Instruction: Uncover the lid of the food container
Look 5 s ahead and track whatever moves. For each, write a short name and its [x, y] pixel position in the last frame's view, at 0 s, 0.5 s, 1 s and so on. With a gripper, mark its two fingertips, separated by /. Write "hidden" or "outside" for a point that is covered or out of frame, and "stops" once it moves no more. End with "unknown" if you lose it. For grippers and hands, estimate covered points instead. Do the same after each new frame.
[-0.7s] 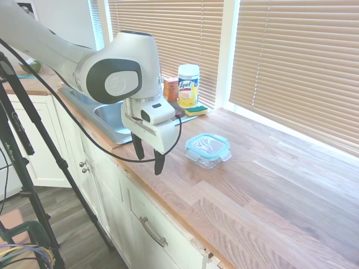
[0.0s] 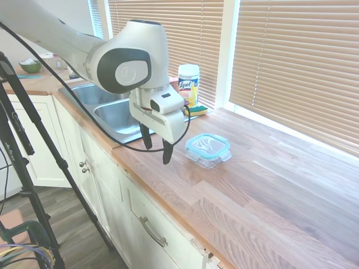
clear lid with blue rim: [208, 146] [208, 146] [208, 146] [208, 146] [208, 146] [208, 146] [208, 146] [208, 146] [209, 147] [212, 146] [215, 143]
robot gripper: [149, 149]/[166, 164] [155, 132]/[173, 141] [155, 129]/[173, 132] [164, 132]/[179, 128] [178, 136]/[190, 129] [191, 139]/[202, 130] [189, 143]/[201, 134] [189, 143]/[198, 136] [189, 143]/[196, 138] [192, 140]/[196, 136] [197, 133]/[201, 130]

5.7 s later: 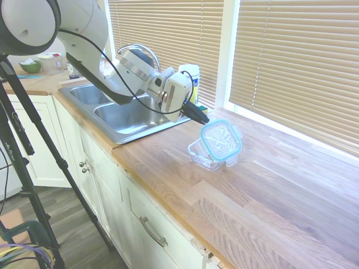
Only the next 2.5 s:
clear lid with blue rim: [221, 140] [232, 139] [242, 153] [246, 164] [245, 172] [240, 182]
robot gripper: [204, 124]/[208, 121] [226, 119]/[230, 116] [241, 132]/[244, 130] [248, 149]/[250, 149] [247, 168]/[250, 168] [244, 187]/[246, 189]

